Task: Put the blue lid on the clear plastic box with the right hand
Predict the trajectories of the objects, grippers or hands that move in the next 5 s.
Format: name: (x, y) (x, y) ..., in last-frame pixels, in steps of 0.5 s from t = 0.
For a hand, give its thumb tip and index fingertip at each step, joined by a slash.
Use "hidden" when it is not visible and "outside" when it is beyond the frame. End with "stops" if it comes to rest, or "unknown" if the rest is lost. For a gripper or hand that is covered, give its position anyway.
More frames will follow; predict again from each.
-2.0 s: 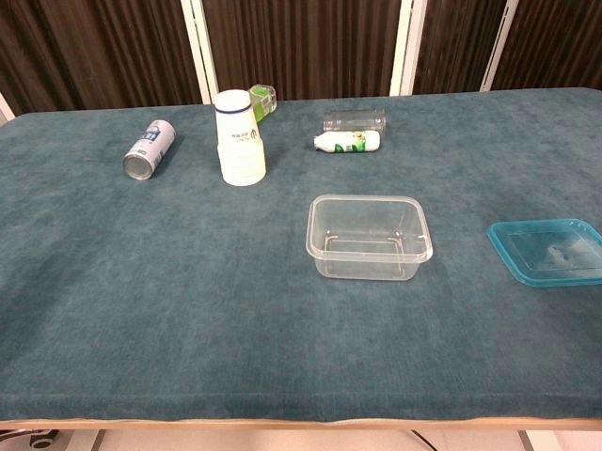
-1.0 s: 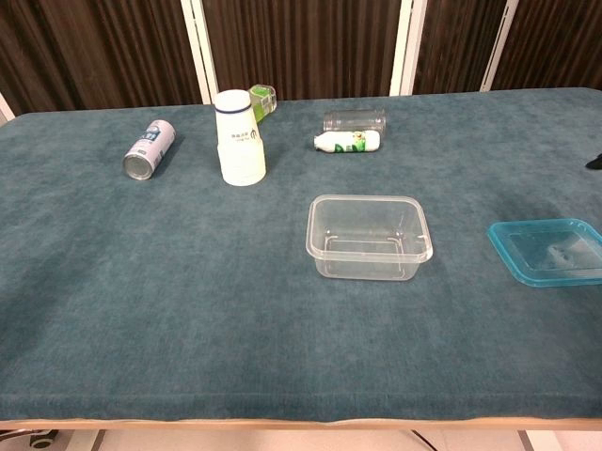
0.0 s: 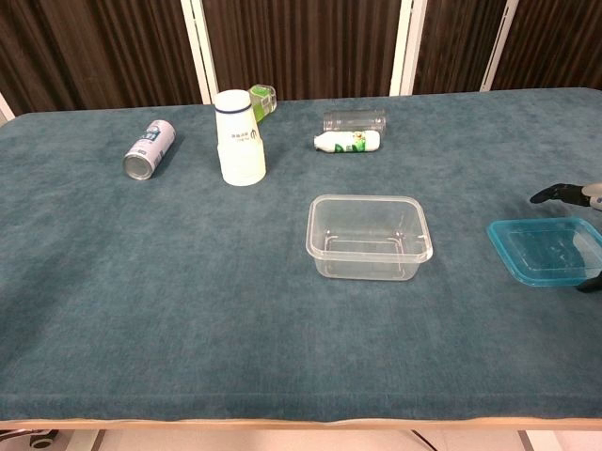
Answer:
blue plastic lid: (552, 251) (551, 250) (556, 238) (560, 203) (518, 186) (443, 197) (400, 205) (390, 207) (379, 210) (370, 215) (371, 224)
right robot hand: (577, 288)/(530, 200) (569, 289)/(522, 211) (572, 278)/(530, 204) (574, 250)/(537, 165) (529, 236)/(494, 144) (446, 245)/(420, 157) (398, 253)/(382, 166) (385, 253)/(376, 168) (375, 256)/(366, 167) (366, 261)/(358, 159) (370, 263)/(359, 162)

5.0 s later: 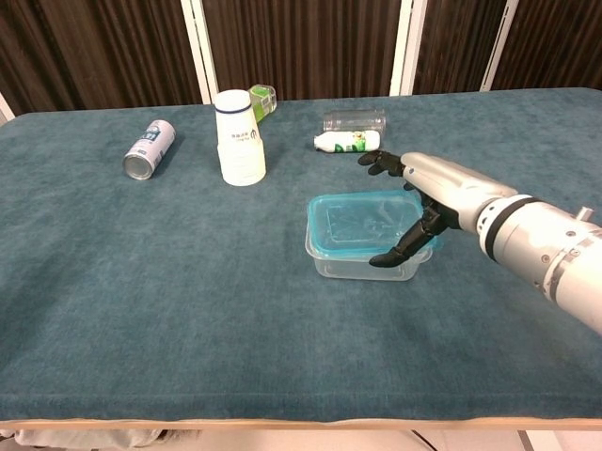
right robot hand: (370, 262)/(358, 162) (377, 269)/(362, 169) (419, 295)/(375, 183) (424, 281)/(364, 206) (416, 295)/(356, 221) (418, 300)/(358, 223) (411, 306)/(356, 226) (412, 307)/(360, 225) (412, 302)/(364, 219) (405, 305)/(359, 221) (406, 306)/(358, 222)

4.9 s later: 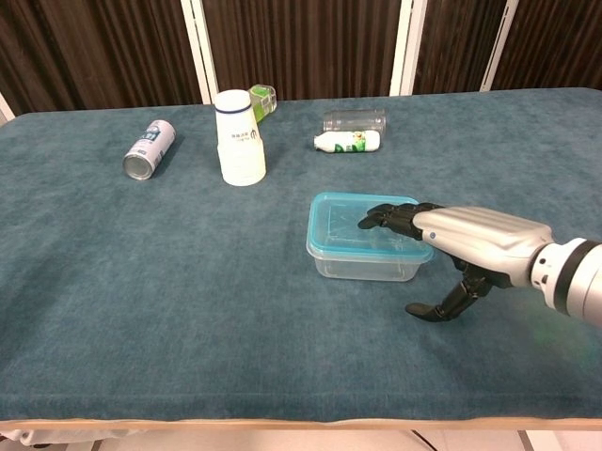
right robot hand: (405, 308)/(358, 225) (409, 293)/(356, 199) (393, 231)/(367, 190) (385, 234)/(361, 196) (381, 243)/(358, 205) (376, 243)/(359, 212) (381, 226)/(364, 216) (365, 248)/(338, 201) (360, 298)/(323, 247) (347, 299)/(310, 250) (349, 298)/(314, 248)

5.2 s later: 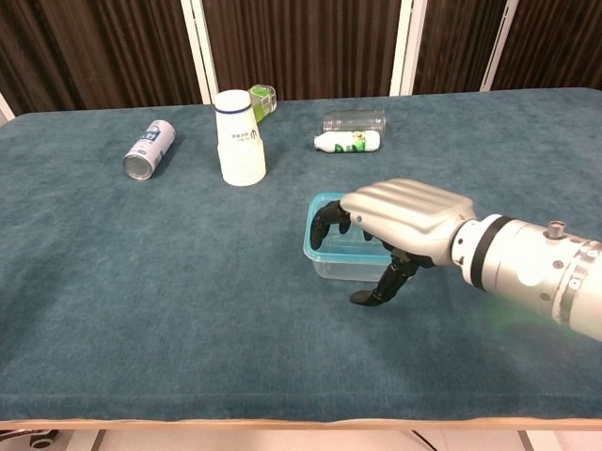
right robot hand: (350, 298)/(315, 248) (356, 284)/(321, 234) (361, 248)/(328, 195) (349, 249)/(319, 203) (342, 238)/(315, 209) (346, 221)/(320, 211) (349, 219)/(323, 212) (354, 215)/(325, 215) (354, 240)/(325, 215) (506, 234)/(461, 128) outside

